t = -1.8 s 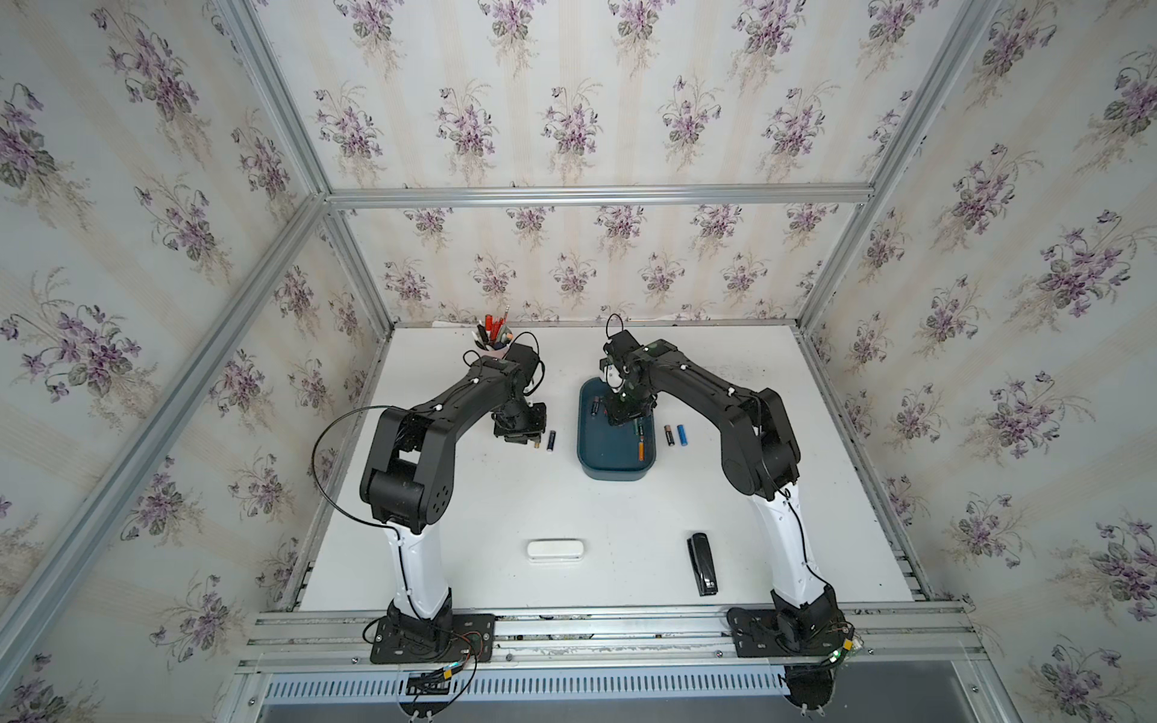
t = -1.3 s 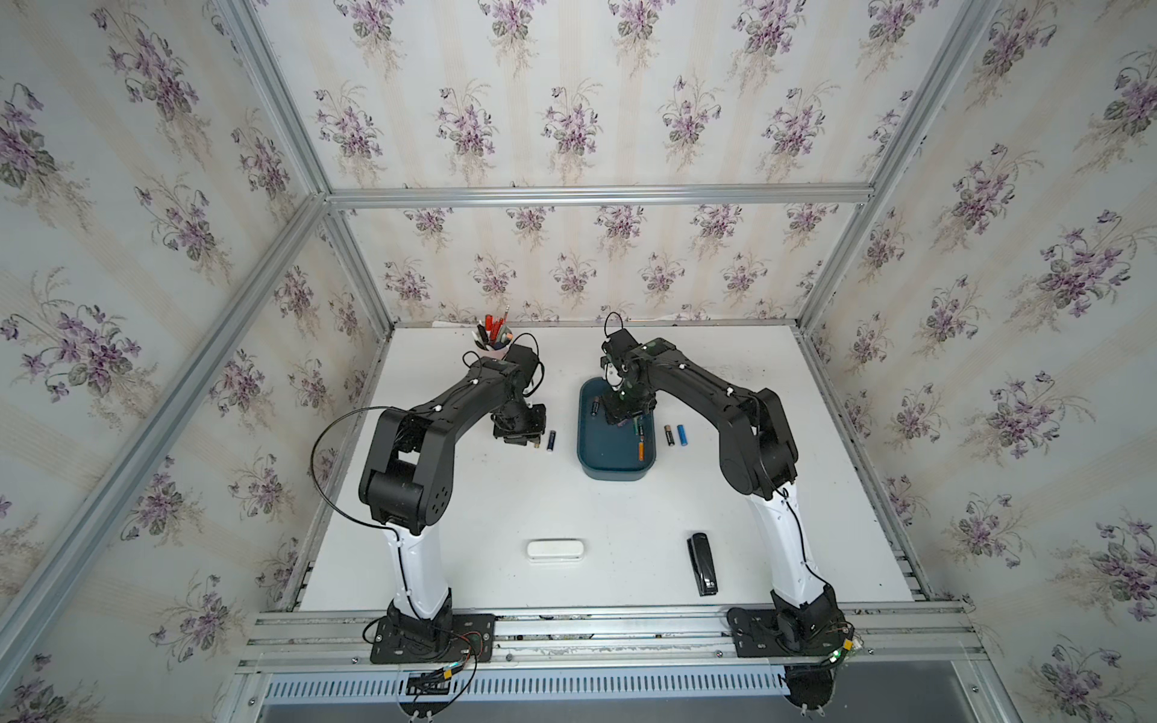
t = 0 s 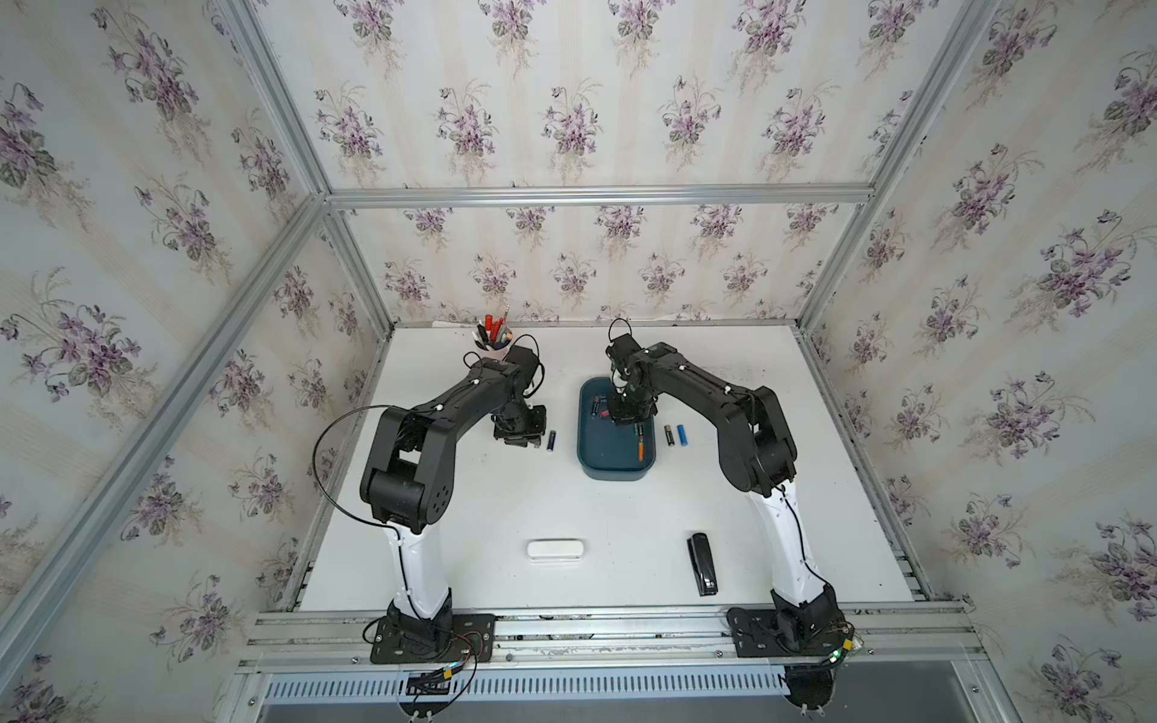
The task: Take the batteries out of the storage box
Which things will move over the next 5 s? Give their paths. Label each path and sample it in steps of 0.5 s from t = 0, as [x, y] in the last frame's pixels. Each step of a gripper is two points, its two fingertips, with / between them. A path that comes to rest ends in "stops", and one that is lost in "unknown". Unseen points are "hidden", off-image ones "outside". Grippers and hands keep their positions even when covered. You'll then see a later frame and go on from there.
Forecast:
robot's right gripper: [619, 424]/[625, 423] [617, 422]/[630, 420] [617, 425]/[628, 424] [622, 425]/[628, 425] [623, 426]/[630, 425] [625, 425]/[629, 425] [629, 407]/[633, 406] [692, 415]/[696, 414] [696, 438]/[701, 437] stops

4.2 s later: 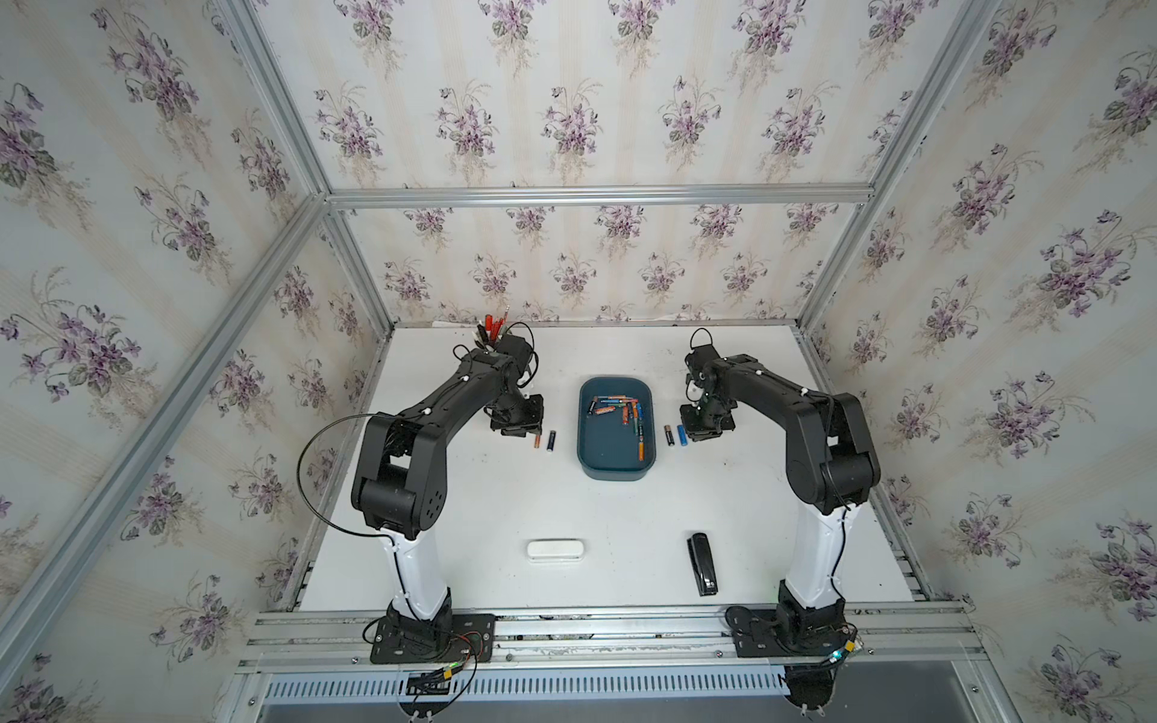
robot's left gripper: [526, 434]/[541, 433] [526, 435]/[541, 433] [526, 432]/[542, 430] [532, 414]/[549, 412] [588, 396]/[606, 398] [611, 406]/[628, 408] [619, 414]/[634, 416] [619, 416]/[631, 417] stops
robot's right gripper: [695, 439]/[699, 438] [694, 445]/[699, 445] [691, 444]/[701, 443] [690, 425]/[702, 424] [686, 407]/[699, 408] [697, 403]/[710, 404] stops

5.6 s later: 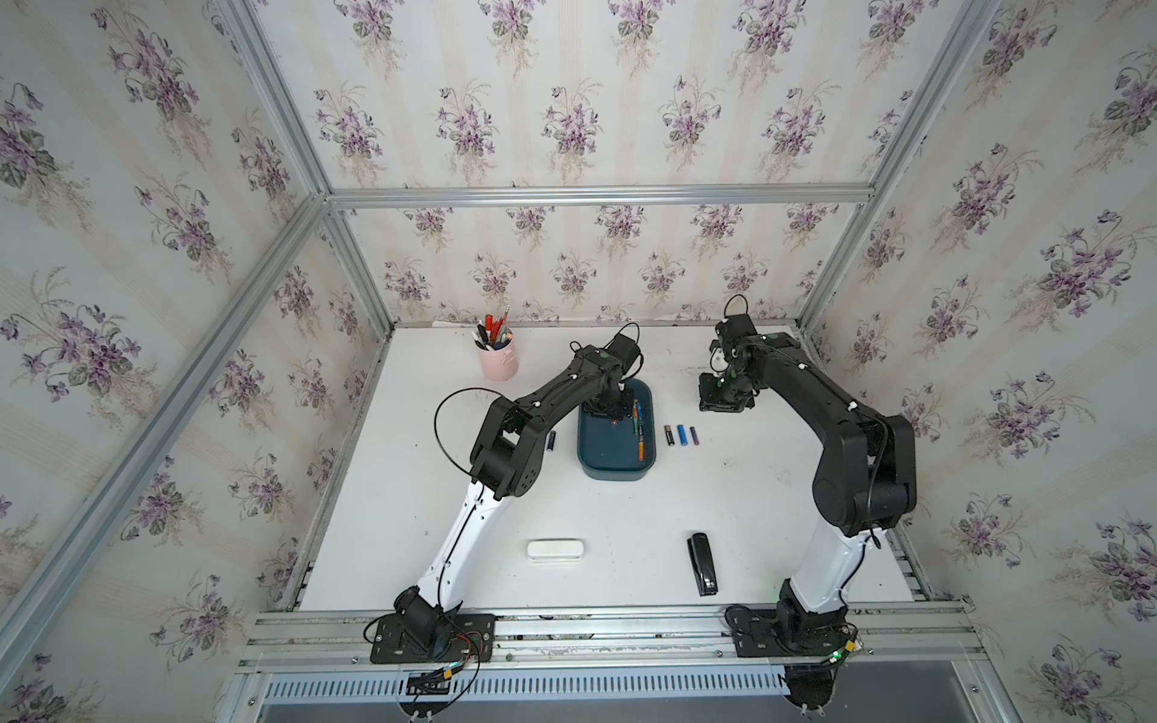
orange-red battery: hidden hidden hidden hidden [524, 436] [525, 439] [526, 439] [525, 439] [518, 439] [508, 441] [496, 441]
robot's left gripper: [614, 417]/[620, 418] [605, 409]/[611, 410] [546, 413]/[552, 412] [518, 445]/[524, 444] [523, 436]/[529, 435] [522, 441]/[529, 440] [523, 443]/[531, 441] [522, 438]/[533, 435] [510, 429]/[523, 426] [498, 439]/[512, 436] [498, 441]/[511, 438]
robot's right gripper: [701, 408]/[714, 409] [687, 406]/[700, 407] [655, 394]/[667, 395] [648, 397]/[660, 397] [651, 400]/[664, 399] [651, 401]/[664, 400] [651, 402]/[665, 401] [641, 398]/[654, 397] [604, 407]/[618, 402] [596, 413]/[610, 403] [593, 418]/[606, 407]

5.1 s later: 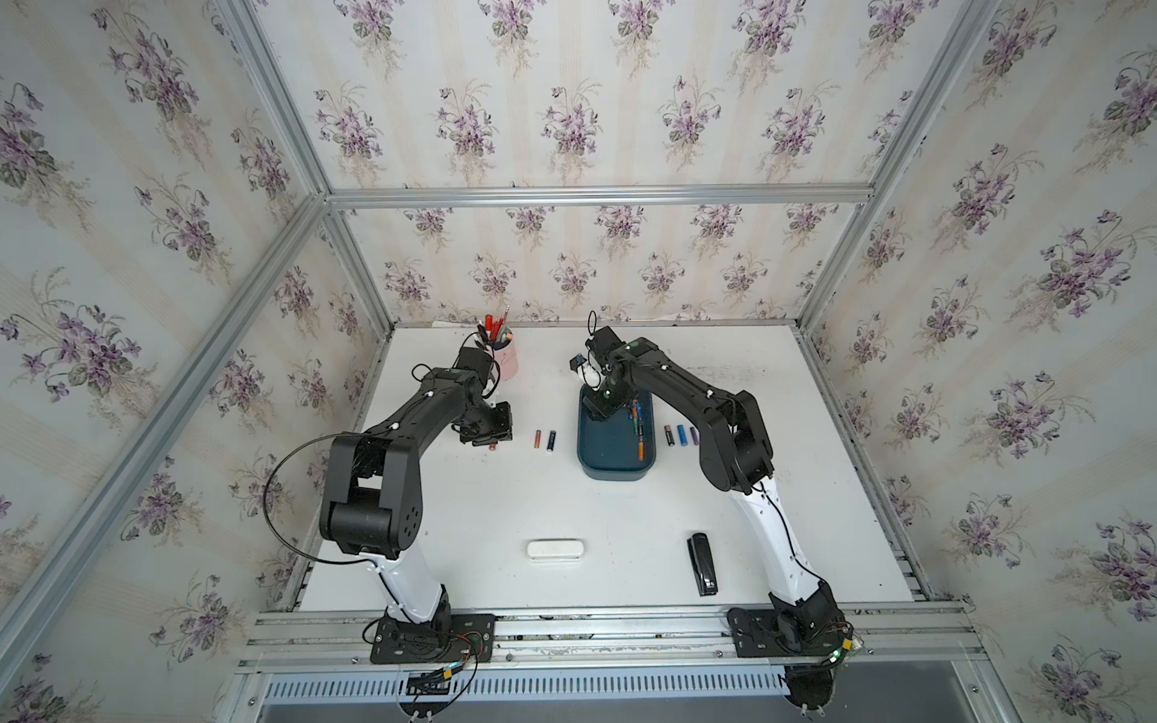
orange-red battery: [494, 441] [477, 441] [460, 439] [450, 436] hidden hidden hidden hidden [523, 437] stops
robot's left gripper: [497, 441]/[511, 438] [475, 443]/[497, 437] [462, 441]/[486, 438] [441, 431]/[465, 426] [463, 437]/[472, 435] [500, 441]/[505, 440] [520, 441]/[525, 441] [520, 444]/[525, 443] [517, 445]/[532, 444] [511, 447]/[530, 445] [512, 436]/[532, 435]

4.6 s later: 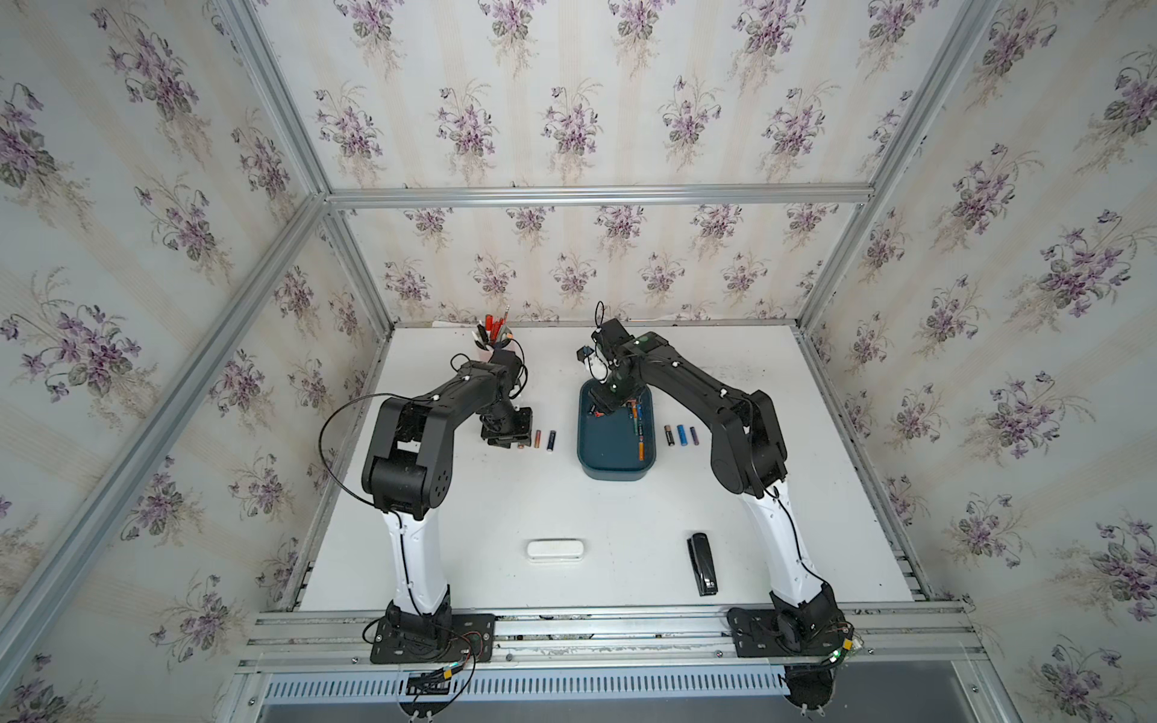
red battery: [604, 412] hidden hidden hidden hidden hidden hidden hidden [709, 436] stops
robot's left gripper: [511, 446]/[530, 444] [511, 437]/[532, 435] [511, 436]/[531, 434] [510, 436]/[530, 434] [509, 434]/[530, 433] [508, 429]/[529, 427] [508, 426]/[529, 424] [513, 428]/[535, 427] [515, 428]/[536, 427] [515, 428]/[536, 427] [528, 414]/[549, 415]
robot's right gripper: [599, 409]/[615, 395] [596, 416]/[610, 404] [592, 418]/[606, 405] [597, 423]/[608, 412] [604, 420]/[607, 416] [608, 414]/[613, 412] [661, 394]/[666, 393] [706, 436]/[712, 436] [706, 437]/[712, 437] [704, 438]/[713, 438] [703, 424]/[714, 424]

